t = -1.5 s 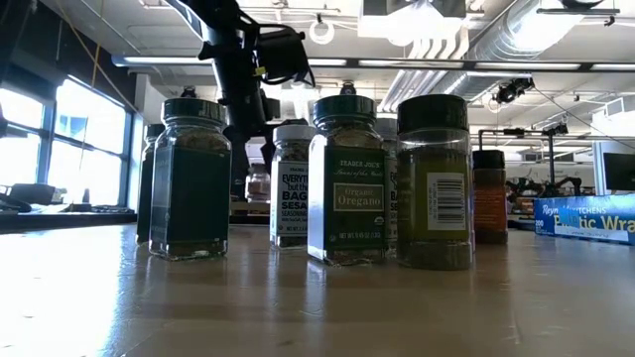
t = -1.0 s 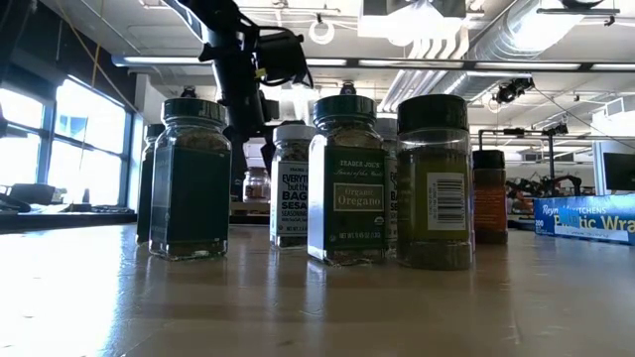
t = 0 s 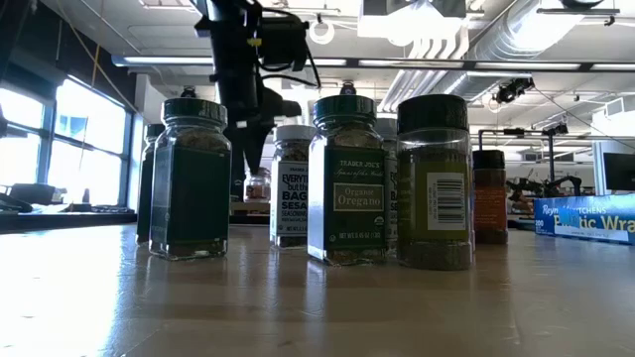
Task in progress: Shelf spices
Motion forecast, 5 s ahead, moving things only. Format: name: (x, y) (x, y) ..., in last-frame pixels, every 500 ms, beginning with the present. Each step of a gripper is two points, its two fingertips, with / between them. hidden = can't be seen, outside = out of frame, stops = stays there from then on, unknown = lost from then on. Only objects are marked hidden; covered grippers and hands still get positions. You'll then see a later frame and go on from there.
robot's left gripper: (242, 173)/(253, 173) (250, 184)/(254, 184) (251, 184)/(255, 184) (250, 183)/(254, 183) (243, 164)/(247, 164) (286, 172)/(286, 172) (267, 178)/(267, 178) (259, 179)/(259, 179) (266, 156)/(266, 156) (280, 44)/(280, 44) (218, 22)/(218, 22)
robot's right gripper: outside outside outside outside outside outside outside outside outside outside outside/(423, 12)

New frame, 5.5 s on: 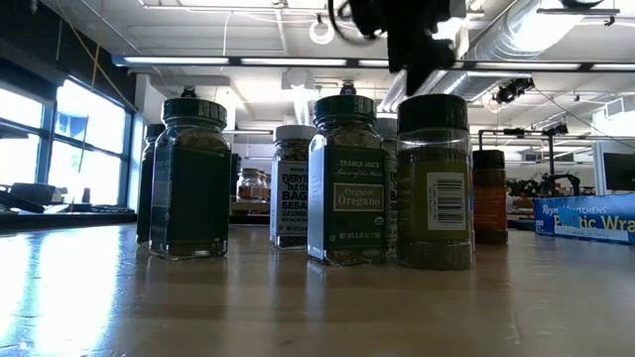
white-capped seasoning jar: hidden hidden hidden hidden hidden (582, 67) (587, 154) (556, 212) (549, 230) stops
robot's right gripper: (398, 77)/(413, 97) (420, 112)/(452, 124) (412, 138)/(453, 144) (412, 168)/(445, 171) (396, 114)/(424, 122) (501, 37)/(531, 49) (561, 160)/(624, 163) (489, 158)/(567, 171) (590, 68)/(597, 119) (612, 153)/(525, 165) (574, 225)/(500, 219)

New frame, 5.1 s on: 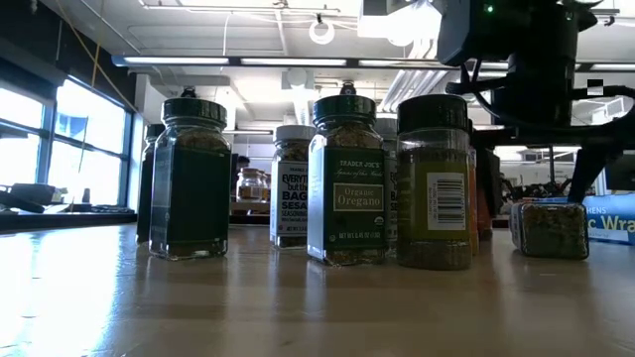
white-capped seasoning jar: (549, 230) (541, 228) (537, 226) (537, 226) (536, 226) (504, 72) hidden (332, 2) (316, 4) (301, 3) hidden
robot's left gripper: outside outside outside outside outside outside outside (331, 22)/outside (327, 27)/outside (310, 6)/outside outside
robot's right gripper: (571, 230)/(502, 223) (572, 162)/(563, 164) outside/(633, 158) outside/(601, 233) (588, 249)/(556, 247) (583, 103)/(555, 117) (404, 1)/outside (359, 29)/(341, 18) (347, 19)/(331, 9) outside outside

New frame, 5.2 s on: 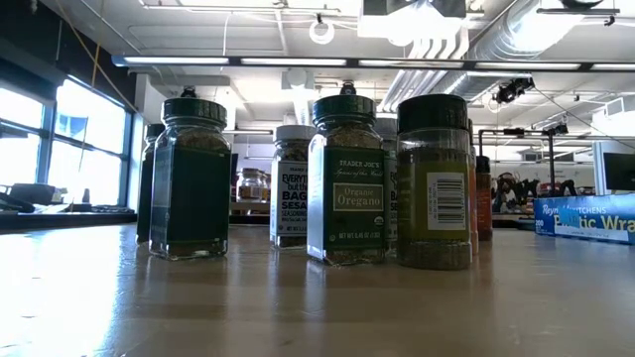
robot's right gripper: outside outside outside outside (290, 54)/(292, 64) (279, 137)/(280, 142) (280, 156)/(283, 161) (287, 165)/(292, 169) (292, 163)/(299, 169) (290, 154)/(297, 162) (280, 95)/(287, 103)

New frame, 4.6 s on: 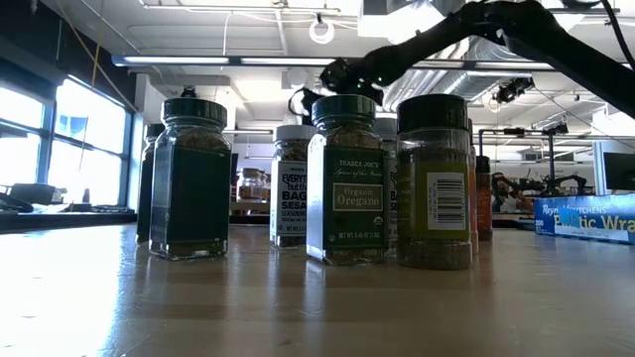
robot's left gripper: outside outside outside (258, 53)/(262, 49) (264, 122)/(264, 122) (261, 162)/(261, 162) (254, 179)/(254, 179) (260, 180)/(260, 180) (262, 165)/(262, 165) (261, 94)/(261, 94) (217, 42)/(217, 42)
robot's right gripper: (288, 146)/(296, 153) (274, 93)/(279, 101) (271, 89)/(272, 91) (350, 27)/(351, 30) (377, 22)/(379, 25) (377, 23)/(378, 26) (374, 22)/(375, 24) (374, 21)/(375, 24) (375, 22)/(376, 24) (377, 66)/(376, 70) (365, 74)/(362, 82)

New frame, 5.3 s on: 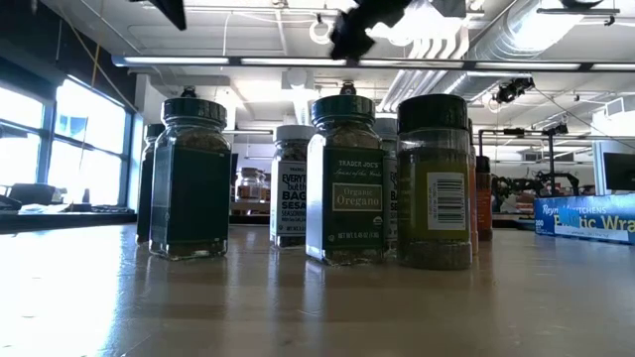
everything bagel seasoning jar: (295, 187) (295, 187) (290, 182) (287, 177) (295, 175) stops
robot's left gripper: (184, 30)/(184, 30) (151, 26)/(151, 26) (151, 23)/(151, 23) (154, 23)/(154, 23) (164, 20)/(164, 20) stops
robot's right gripper: (346, 35)/(331, 57) (280, 96)/(275, 118) (302, 152)/(294, 165) (269, 114)/(276, 127) (299, 132)/(308, 137) (299, 152)/(306, 156) (293, 154)/(302, 155) (297, 155)/(306, 153) (304, 137)/(314, 137) (333, 55)/(327, 75) (404, 81)/(364, 108)

